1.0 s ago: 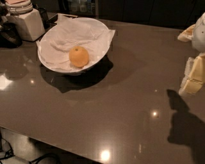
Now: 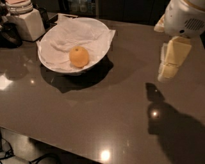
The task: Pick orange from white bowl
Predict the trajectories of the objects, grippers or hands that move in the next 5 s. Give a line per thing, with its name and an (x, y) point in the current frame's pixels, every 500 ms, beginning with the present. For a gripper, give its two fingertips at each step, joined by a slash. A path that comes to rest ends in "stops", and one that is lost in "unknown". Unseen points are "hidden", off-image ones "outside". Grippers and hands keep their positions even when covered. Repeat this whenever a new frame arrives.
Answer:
robot gripper: (163, 80)/(157, 30) (150, 74)/(142, 26) (140, 72)/(134, 23) (122, 68)/(119, 21) (105, 63)/(104, 18) (98, 60)/(101, 17) (88, 55)/(95, 16) (84, 54)/(92, 18) (82, 54)/(92, 20) (82, 55)/(90, 24) (81, 56)/(89, 27)

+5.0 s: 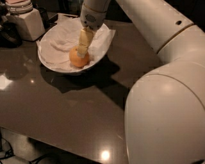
orange: (79, 57) (79, 57) (79, 57) (79, 57) (79, 57) (78, 58) (77, 58) (75, 50) (75, 40) (75, 41) (79, 44)
robot gripper: (81, 56)/(89, 27) (78, 59)/(87, 31) (75, 62)/(84, 34) (73, 64)/(82, 38) (73, 66)/(82, 41) (72, 66)/(80, 49) (71, 65)/(79, 52) (70, 58)/(78, 44) (70, 49)/(78, 35) (70, 50)/(78, 35) (73, 53)/(81, 38)

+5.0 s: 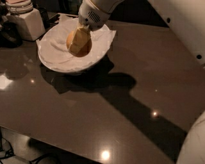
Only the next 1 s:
orange: (79, 44) (80, 45) (82, 48)
robot gripper: (73, 53)/(81, 38) (73, 55)/(81, 38) (72, 59)/(82, 41)

